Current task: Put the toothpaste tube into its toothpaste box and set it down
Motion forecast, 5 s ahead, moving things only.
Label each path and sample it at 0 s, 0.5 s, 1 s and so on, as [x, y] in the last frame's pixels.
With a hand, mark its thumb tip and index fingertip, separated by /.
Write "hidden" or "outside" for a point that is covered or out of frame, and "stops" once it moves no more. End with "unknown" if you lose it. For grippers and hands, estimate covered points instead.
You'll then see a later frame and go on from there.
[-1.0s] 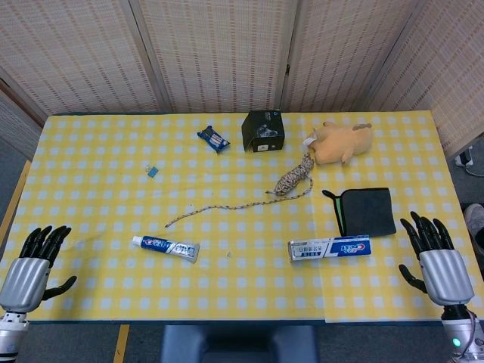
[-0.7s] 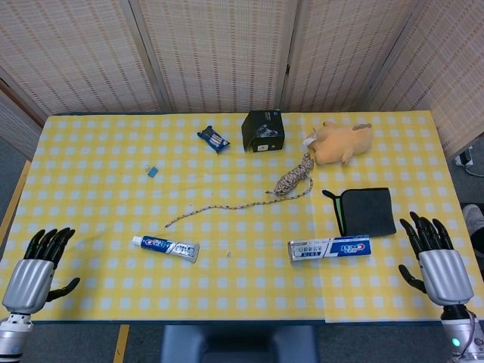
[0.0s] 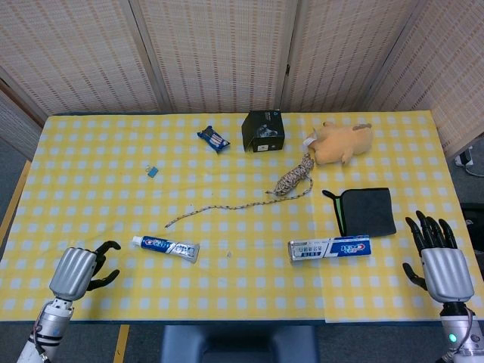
toothpaste tube: [167, 248] [167, 248] [167, 248] [167, 248] [166, 250] [166, 250] [172, 246] [175, 244] [168, 243] [165, 237] [165, 228]
toothpaste box: [330, 248] [330, 248] [330, 248] [330, 248] [330, 248] [330, 248] [330, 248] [330, 248] [330, 248] [327, 248] [320, 248]
left robot hand: [118, 271]/[119, 248] [154, 272]/[162, 243] [164, 263]/[174, 240] [168, 261]/[178, 240] [171, 261]/[179, 243] [174, 258]/[178, 244] [175, 254]/[178, 239] [170, 251]/[171, 234] [164, 249]/[164, 231] [161, 244]/[161, 226] [160, 234]/[160, 218]
right robot hand: [404, 264]/[407, 218] [405, 262]/[406, 216] [401, 264]/[400, 219] [401, 264]/[399, 219] [402, 264]/[401, 219] [401, 265]/[399, 219] [391, 268]/[389, 223] [367, 266]/[362, 223] [343, 260]/[334, 225] [334, 260]/[326, 234] [327, 258]/[322, 234]

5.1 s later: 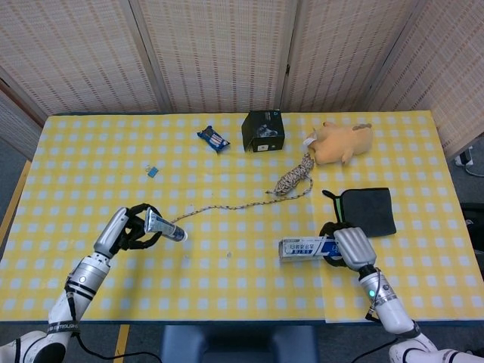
toothpaste tube: [165, 226] [171, 227] [170, 213] [176, 202] [186, 203] [193, 206] [194, 206] [194, 207] hidden hidden hidden
toothpaste box: [318, 248] [304, 239] [287, 241] [260, 236] [234, 237] [222, 234] [219, 232] [218, 232] [225, 236] [241, 242] [259, 246]
left robot hand: [160, 232]/[160, 216] [166, 235]/[166, 217] [166, 220]/[155, 191] [171, 209]/[156, 177] [181, 209]/[169, 177] [190, 212]/[178, 180] [190, 212]/[178, 180] [193, 219]/[181, 174] [181, 228]/[176, 169] [143, 227]/[143, 180] [110, 238]/[110, 189]
right robot hand: [326, 257]/[321, 234] [307, 250]/[307, 224] [289, 252]/[288, 225] [264, 248]/[265, 221] [238, 250]/[241, 222] [226, 247]/[230, 220] [223, 245]/[227, 217] [222, 246]/[223, 216] [230, 249]/[228, 219] [248, 252]/[245, 223] [266, 256]/[262, 229]

